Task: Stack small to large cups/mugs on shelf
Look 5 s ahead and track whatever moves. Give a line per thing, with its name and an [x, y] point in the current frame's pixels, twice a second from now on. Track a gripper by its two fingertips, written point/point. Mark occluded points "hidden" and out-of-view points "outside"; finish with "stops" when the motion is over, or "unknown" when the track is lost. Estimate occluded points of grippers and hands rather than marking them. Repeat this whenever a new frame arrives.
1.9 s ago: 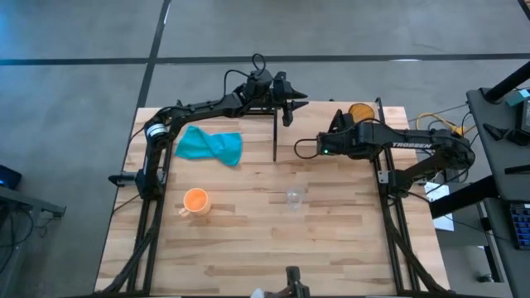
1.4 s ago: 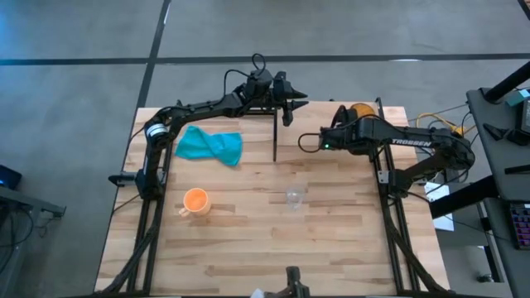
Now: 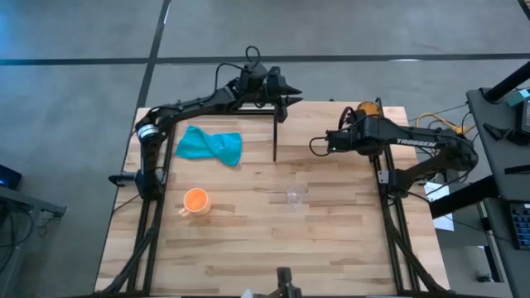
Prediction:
robot's left gripper: [302, 92]/[303, 97] [273, 104]/[273, 109] [238, 135]/[239, 140] [205, 156]/[206, 161] [188, 180]/[189, 185] [198, 178]/[197, 183] [205, 181]/[202, 186] [213, 189]/[210, 193] [211, 189]/[209, 192] [205, 191]/[204, 192] [206, 192]/[205, 194]
robot's right gripper: [357, 128]/[358, 127] [344, 137]/[345, 137] [332, 157]/[334, 156] [311, 174]/[314, 170] [308, 188]/[310, 185] [308, 188]/[310, 184] [308, 188]/[310, 184] [302, 188]/[304, 184] stops

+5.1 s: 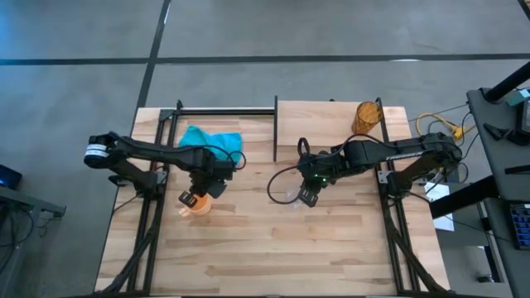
peach-orange mug: [196, 202] [200, 201] [229, 191] [247, 171] [266, 150] [269, 143] [268, 140] [269, 138] [271, 136] stops
robot's left gripper: [206, 193]/[205, 194] [207, 189]/[207, 189] [228, 179]/[228, 179] [244, 158]/[244, 158] [253, 139]/[253, 139] [255, 136]/[255, 136] [253, 133]/[253, 133] [257, 131]/[257, 131] [257, 131]/[257, 131] [255, 130]/[255, 130] [259, 127]/[259, 127]
robot's right gripper: [301, 187]/[303, 184] [301, 187]/[303, 184] [299, 187]/[301, 184] [281, 175]/[283, 171] [283, 172]/[286, 166] [283, 164]/[286, 158] [285, 161]/[288, 156] [282, 159]/[286, 154] [283, 157]/[287, 152] stops

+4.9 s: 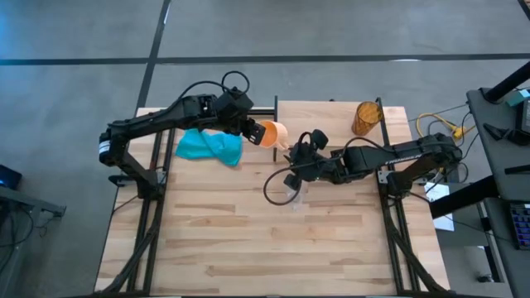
peach-orange mug: [272, 135] [274, 135] [274, 132] [276, 130] [279, 124] [287, 118] [301, 136] [300, 174] [268, 193] [256, 195] [256, 195]
small clear cup: [295, 199] [295, 199] [295, 199] [295, 199] [295, 199] [295, 199] [295, 199] [295, 203] [295, 219] stops
robot's left gripper: [258, 128]/[258, 128] [260, 128]/[260, 128] [263, 126]/[263, 126] [265, 124]/[265, 124] [266, 118]/[266, 118] [275, 111]/[275, 111] [301, 115]/[301, 115] [302, 123]/[302, 123] [274, 121]/[274, 121] [254, 142]/[254, 142] [256, 167]/[256, 167]
robot's right gripper: [285, 155]/[288, 149] [285, 153]/[289, 147] [287, 150]/[288, 148] [291, 144]/[293, 143] [296, 139]/[297, 138] [301, 131]/[302, 130] [329, 128]/[329, 128] [329, 131]/[329, 131] [327, 156]/[328, 156] [319, 163]/[319, 163] [318, 158]/[319, 157]

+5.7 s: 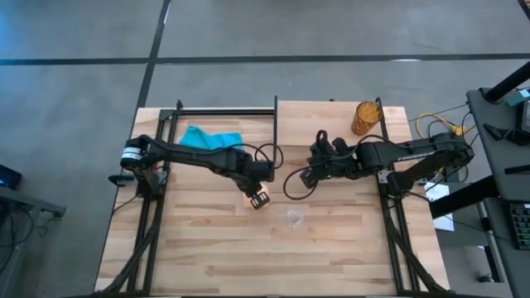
peach-orange mug: [256, 195] [256, 195] [256, 195] [256, 195] [256, 195] [256, 195] [256, 195] [256, 195] [257, 194] [263, 193] [268, 192]
robot's left gripper: [257, 191]/[257, 191] [248, 190]/[248, 190] [249, 194]/[249, 194] [242, 197]/[242, 197] [244, 201]/[244, 201] [242, 204]/[242, 204] [243, 205]/[243, 205] [243, 201]/[244, 202] [246, 192]/[248, 194] [249, 196]/[251, 197] [257, 197]/[260, 198]

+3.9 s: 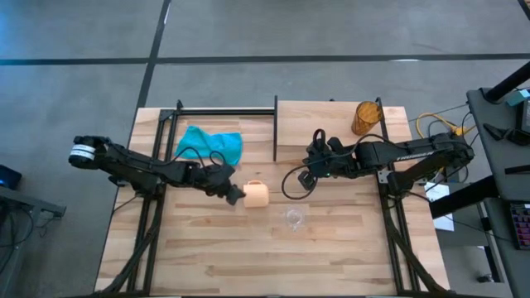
peach-orange mug: [256, 195] [262, 193] [267, 192] [271, 191] [271, 191] [272, 190] [274, 188] [268, 188] [256, 191] stops
robot's left gripper: [244, 193]/[246, 195] [248, 194]/[251, 195] [257, 196]/[260, 197] [262, 195]/[264, 197] [262, 192]/[264, 193] [264, 186]/[266, 187] [270, 187]/[271, 187] [271, 191]/[271, 191] [249, 200]/[249, 200] stops
robot's right gripper: [303, 161]/[303, 160] [303, 161]/[303, 160] [303, 161]/[303, 160] [304, 161]/[304, 161] [304, 162]/[304, 161] [304, 162]/[304, 161] [304, 162]/[304, 161] [304, 162]/[304, 161] [303, 162]/[304, 161] [283, 164]/[283, 164] [277, 170]/[277, 170]

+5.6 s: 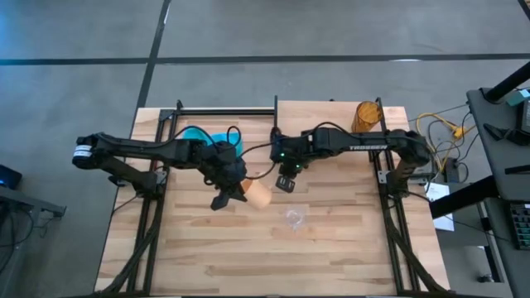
robot's right gripper: [280, 173]/[280, 173] [274, 165]/[275, 165] [282, 167]/[282, 167] [281, 166]/[282, 166] [278, 165]/[278, 165] [283, 166]/[283, 166] [280, 170]/[280, 168] [280, 173]/[279, 163] [275, 172]/[274, 162] [269, 170]/[269, 160] [273, 170]/[274, 161]

